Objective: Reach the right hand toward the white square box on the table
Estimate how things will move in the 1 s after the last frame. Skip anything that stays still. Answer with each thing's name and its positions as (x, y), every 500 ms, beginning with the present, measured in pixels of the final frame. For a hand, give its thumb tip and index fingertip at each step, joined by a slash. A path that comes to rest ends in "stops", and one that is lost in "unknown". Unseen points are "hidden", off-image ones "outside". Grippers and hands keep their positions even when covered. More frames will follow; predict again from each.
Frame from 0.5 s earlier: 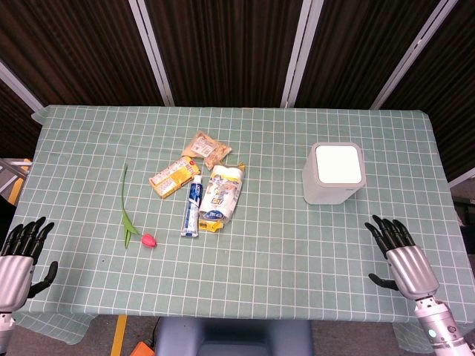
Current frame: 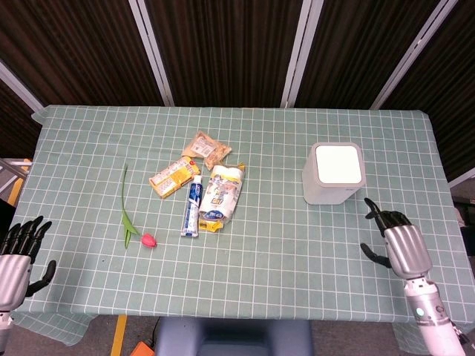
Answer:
right robot hand: (362, 245)/(366, 200) (344, 206)/(336, 175) (338, 205)/(331, 174)

